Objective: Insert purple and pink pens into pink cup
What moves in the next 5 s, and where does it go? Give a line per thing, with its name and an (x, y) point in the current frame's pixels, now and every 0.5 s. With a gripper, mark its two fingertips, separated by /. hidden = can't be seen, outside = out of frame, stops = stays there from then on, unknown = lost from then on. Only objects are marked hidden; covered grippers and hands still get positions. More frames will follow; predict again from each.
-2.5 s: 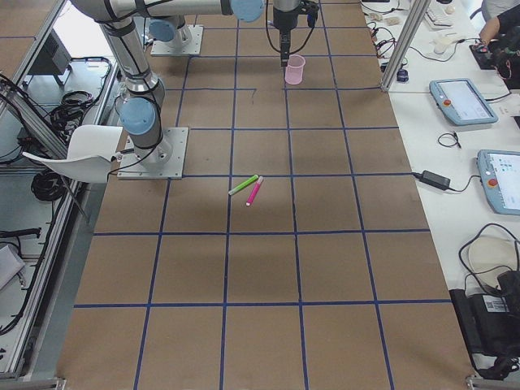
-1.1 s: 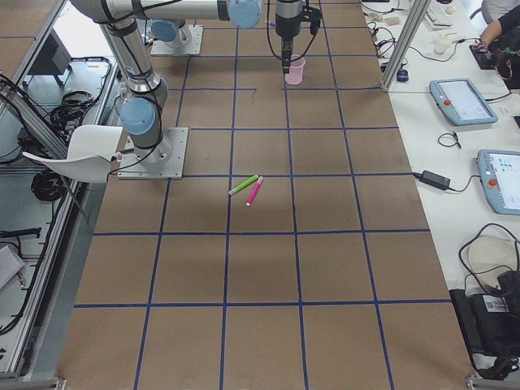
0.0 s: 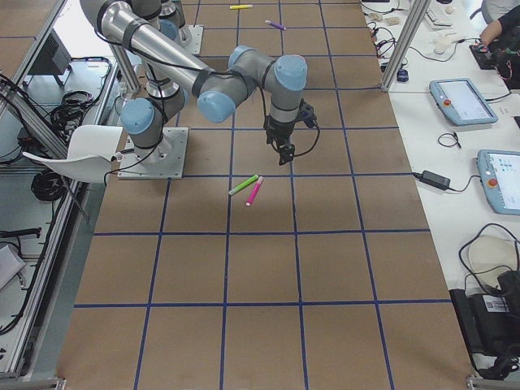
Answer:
pink pen: (254, 191) (254, 191) (254, 191) (254, 191) (254, 191) (255, 192) (257, 193) (273, 179) (288, 164) (300, 143) (302, 106)
robot's left gripper: outside outside outside outside outside outside outside outside (281, 6)/(276, 14) (287, 14)/(279, 23) (290, 16)/(282, 25)
robot's right gripper: (270, 143)/(282, 163) (245, 174)/(266, 187) (244, 192)/(266, 198) (247, 193)/(269, 196) (246, 194)/(268, 196) (247, 195)/(266, 197) (253, 196)/(262, 197) (256, 195)/(262, 196) (278, 185)/(284, 184) (304, 144)/(310, 142) (309, 93)/(315, 91)

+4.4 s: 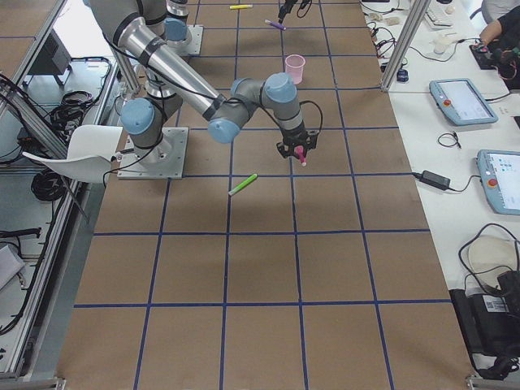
pink pen: (300, 154) (301, 116) (303, 79) (302, 62) (300, 62) (297, 62) (296, 63) (295, 66) stops
robot's left gripper: (286, 13)/(279, 22) (289, 16)/(281, 25) (292, 16)/(282, 24) (289, 16)/(280, 24) (287, 20)/(278, 27) (286, 24)/(279, 29) (283, 27)/(281, 28) (284, 23)/(282, 24) (287, 13)/(286, 14) (304, 13)/(302, 15) (320, 25)/(319, 27)
robot's right gripper: (298, 159)/(304, 157) (309, 104)/(314, 102) (309, 74)/(315, 73) (302, 65)/(307, 63) (299, 59)/(304, 56) (301, 59)/(305, 57) (300, 62)/(305, 60) (296, 63)/(307, 56) (300, 54)/(318, 44) (310, 45)/(333, 35) (295, 48)/(320, 45)

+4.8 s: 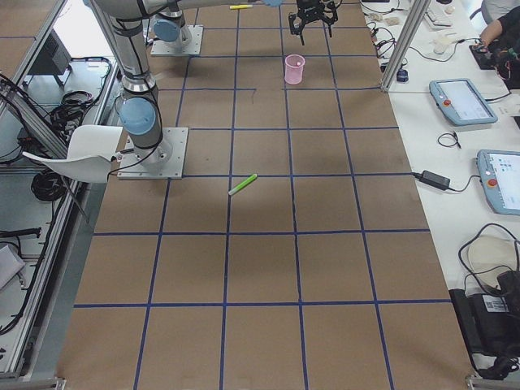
purple pen: hidden hidden hidden (302, 50) (302, 53) (301, 56) (298, 62) (295, 68) stops
robot's left gripper: (314, 19)/(312, 21) (322, 30)/(322, 32) (319, 39)/(319, 40) (312, 43)/(312, 44) (312, 44)/(312, 46) (311, 42)/(311, 46) (308, 36)/(308, 42) (304, 38)/(304, 44) (303, 33)/(304, 39) (287, 17)/(287, 26) outside/(274, 1)
robot's right gripper: (306, 44)/(330, 36) (284, 51)/(305, 54) (280, 39)/(294, 50) (283, 29)/(295, 43) (286, 38)/(293, 53) (281, 49)/(283, 63) (287, 49)/(288, 65) (289, 49)/(289, 65) (289, 45)/(289, 62) stops

